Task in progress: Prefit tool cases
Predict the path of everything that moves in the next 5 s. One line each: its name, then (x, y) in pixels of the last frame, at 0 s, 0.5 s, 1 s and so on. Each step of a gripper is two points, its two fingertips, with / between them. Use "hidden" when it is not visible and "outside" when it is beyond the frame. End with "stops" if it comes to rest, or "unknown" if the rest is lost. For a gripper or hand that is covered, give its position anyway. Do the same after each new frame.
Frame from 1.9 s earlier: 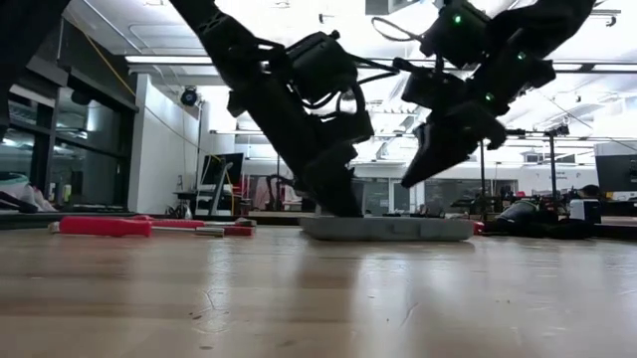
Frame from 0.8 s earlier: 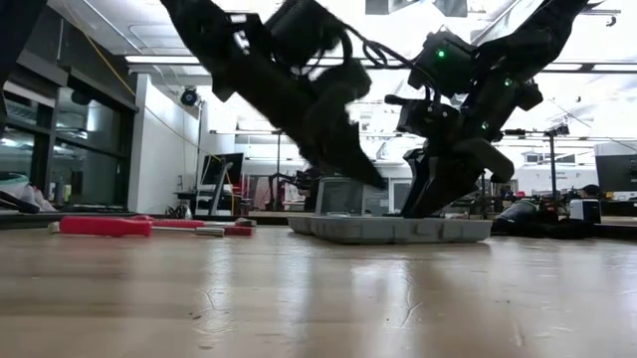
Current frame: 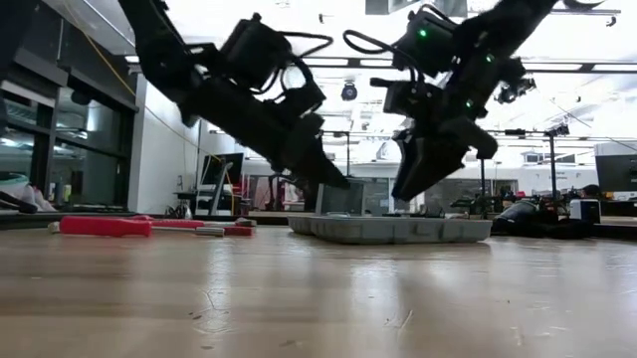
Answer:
gray plastic tool case: (390, 230) (389, 230) (388, 230) (384, 230) (379, 230) (375, 230) (370, 230) (380, 225) (384, 229) stops
robot's left gripper: (349, 184)/(349, 184) (354, 215)/(354, 215) (355, 217)/(355, 217) (354, 217)/(354, 217) (354, 218)/(354, 218) (354, 220)/(354, 220) (358, 229)/(358, 229) (355, 233)/(355, 233) stops
robot's right gripper: (405, 199)/(397, 196) (415, 228)/(404, 223) (410, 217)/(401, 213) (411, 216)/(402, 215) (411, 235)/(402, 237) (420, 255)/(410, 253) (407, 254)/(404, 252) (413, 228)/(411, 226) (401, 208)/(401, 208) (417, 193)/(417, 193) (423, 204)/(415, 208)

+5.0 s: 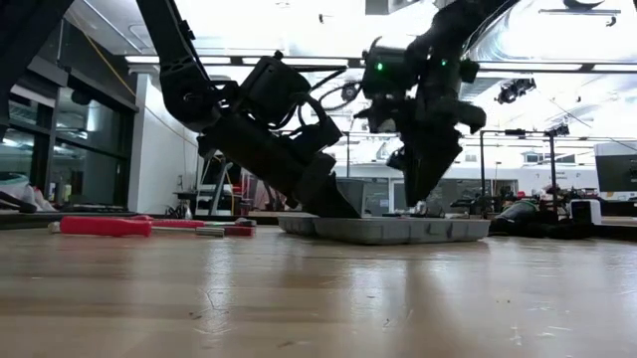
gray plastic tool case: (384, 230) (389, 230) (394, 231) (396, 231) (395, 231) (394, 231) (396, 232) stops
small red bit holder: hidden hidden (417, 220) (415, 219) (419, 207) (452, 201) (479, 210) (490, 224) hidden hidden (497, 231)
robot's left gripper: (354, 237)/(354, 237) (354, 237)/(354, 237) (354, 238)/(354, 238) (354, 237)/(354, 238) (351, 242)/(351, 242) (344, 250)/(344, 251) stops
robot's right gripper: (421, 200)/(414, 205) (417, 215)/(409, 219) (424, 231)/(415, 236) (418, 237)/(410, 240) (418, 232)/(417, 233) (441, 185)/(440, 185) (492, 246)/(492, 245) (484, 241)/(484, 241) (475, 238)/(475, 238) (479, 240)/(480, 239) (478, 236)/(480, 235)

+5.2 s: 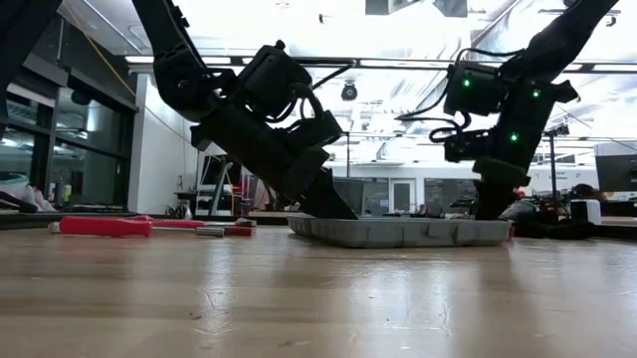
gray plastic tool case: (400, 232) (400, 232) (400, 232) (400, 232) (406, 232) (406, 232) (389, 230) (379, 230) (377, 230) (350, 228) (322, 227)
small red bit holder: (497, 231) (507, 231) (517, 233) (523, 235) (521, 235) (516, 236) (509, 237) stops
robot's left gripper: (345, 252)/(345, 252) (345, 252)/(345, 252) (345, 252)/(345, 252) (345, 252)/(345, 252) (379, 216)/(379, 216) (447, 220)/(448, 220) (415, 246)/(416, 246) (436, 194)/(437, 194) (473, 195)/(473, 195) (486, 226)/(487, 227) (472, 243)/(473, 243)
robot's right gripper: (478, 232)/(479, 231) (486, 236)/(487, 235) (494, 213)/(495, 211) (515, 226)/(519, 226) (502, 217)/(503, 217) (520, 229)/(520, 229) (532, 238)/(532, 238) (528, 224)/(528, 224) (533, 225)/(533, 225) (537, 231)/(537, 231) (525, 226)/(525, 226)

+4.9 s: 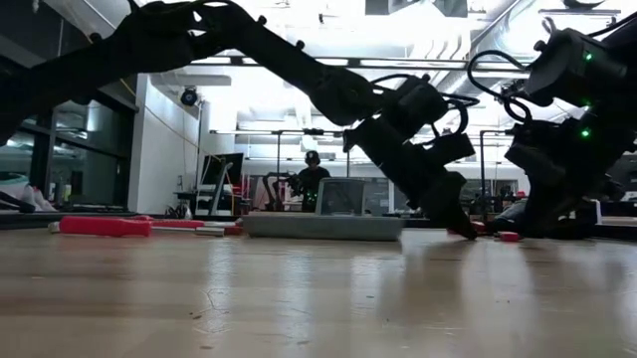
small red bit holder: (508, 237) (506, 237) (494, 236) stops
robot's left gripper: (470, 245)/(471, 245) (476, 242)/(477, 242) (473, 245)/(474, 246) (476, 255)/(477, 256) (473, 252)/(474, 252) (463, 251)/(464, 252) (474, 253)/(475, 254) (487, 255)/(487, 255) (470, 250)/(471, 251) (488, 242)/(488, 242) (487, 244)/(488, 244)
robot's right gripper: (522, 226)/(522, 226) (525, 234)/(525, 234) (507, 243)/(507, 243) (505, 242)/(505, 242) (511, 244)/(511, 244) (512, 244)/(512, 244) (510, 244)/(510, 244) stops

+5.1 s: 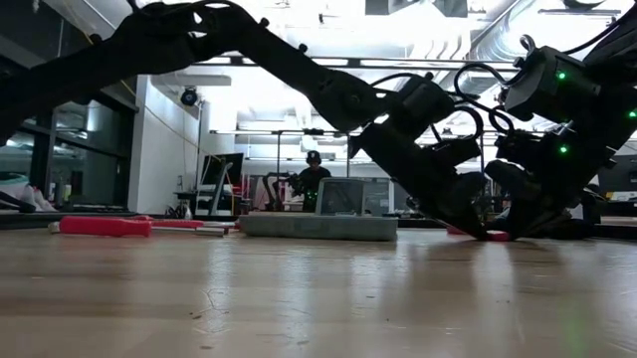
robot's left gripper: (483, 245)/(483, 245) (477, 244)/(478, 244) (475, 238)/(480, 239) (463, 239)/(471, 242) (465, 241)/(465, 241) (475, 241)/(475, 241) (484, 237)/(484, 237) (489, 235)/(489, 235) (480, 238)/(480, 238) (446, 218)/(446, 218) (382, 205)/(382, 205)
robot's right gripper: (507, 243)/(507, 243) (507, 243)/(507, 243) (507, 243)/(507, 243) (507, 243)/(507, 243) (507, 243)/(507, 243) (504, 242)/(504, 242) (501, 241)/(501, 241) (500, 240)/(500, 240) (505, 226)/(505, 226) (491, 199)/(491, 199) (468, 184)/(468, 184)

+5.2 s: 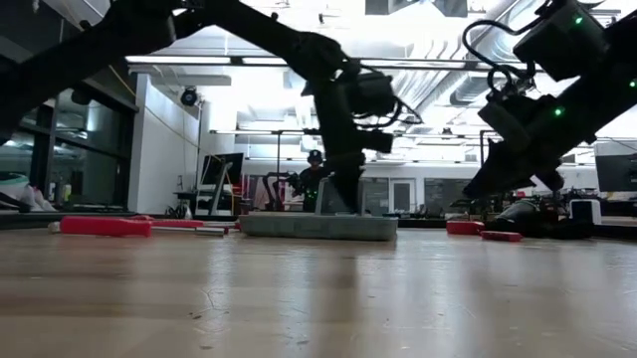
gray plastic tool case: (318, 227) (318, 227) (318, 227) (328, 228) (346, 234) (332, 238) (327, 238) (330, 240) (430, 241) stops
robot's left gripper: (355, 208)/(355, 208) (299, 217)/(299, 217) (299, 205)/(299, 205) (301, 232)/(301, 232) (320, 237)/(320, 237) (328, 198)/(328, 198) (344, 180)/(344, 180) (333, 226)/(333, 226) (306, 227)/(306, 227) (322, 187)/(322, 187) (329, 203)/(329, 203)
robot's right gripper: (466, 195)/(466, 195) (453, 221)/(453, 221) (426, 192)/(426, 192) (420, 187)/(420, 187) (426, 206)/(426, 206) (437, 213)/(437, 213) (421, 230)/(421, 230) (410, 240)/(410, 240) (399, 234)/(399, 234) (393, 217)/(393, 217) (378, 215)/(378, 215)

